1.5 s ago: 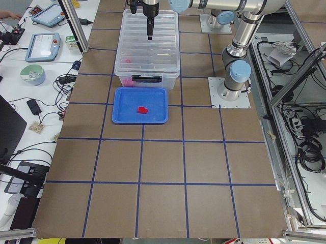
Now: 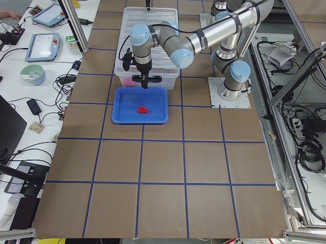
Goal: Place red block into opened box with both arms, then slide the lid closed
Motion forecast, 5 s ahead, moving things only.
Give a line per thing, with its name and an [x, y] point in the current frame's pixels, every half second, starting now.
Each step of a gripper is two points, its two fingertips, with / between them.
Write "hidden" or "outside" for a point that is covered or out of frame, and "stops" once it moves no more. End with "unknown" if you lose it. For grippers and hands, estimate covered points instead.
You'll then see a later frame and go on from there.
red block: [143, 110] [143, 110] [142, 110] [142, 109] [142, 108] [143, 88] [145, 69] [148, 63] [151, 67] [153, 70] hidden
clear ribbed plastic lid: [149, 37] [149, 29] [149, 24] [150, 22] stops
robot's left gripper: [146, 92]/[147, 79] [143, 106]/[144, 94] [143, 116]/[145, 104] [145, 117]/[146, 108] [143, 112]/[143, 108] [141, 93]/[141, 89] [144, 66]/[145, 62] [150, 67]/[151, 63] [154, 71]/[154, 67] [155, 75]/[156, 71] [157, 77]/[157, 73]
robot's right gripper: [148, 11]/[149, 4] [148, 7]/outside [149, 2]/outside outside outside outside outside outside stops

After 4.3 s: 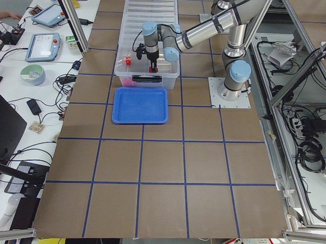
clear ribbed plastic lid: [150, 20] [150, 20] [150, 20] [150, 20] [150, 20] [150, 20] [150, 21] [150, 22] [150, 24] [149, 32] [149, 37]
robot's left gripper: [155, 74]/[155, 70] [157, 76]/[157, 73] [157, 77]/[157, 73] [153, 75]/[153, 66] [149, 56]/[149, 46] [151, 43]/[152, 33] [153, 41]/[154, 31] stops
robot's right gripper: outside outside outside outside outside outside outside outside [155, 1]/outside [154, 6]/[154, 0] [153, 11]/[153, 4]

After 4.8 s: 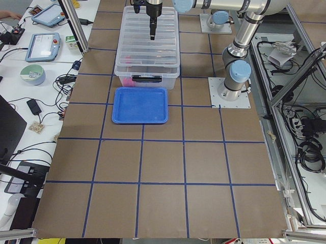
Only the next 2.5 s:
robot's right gripper: [153, 9]/[154, 3] [153, 11]/[153, 5] [153, 12]/[153, 6] [151, 11]/[151, 4] outside outside

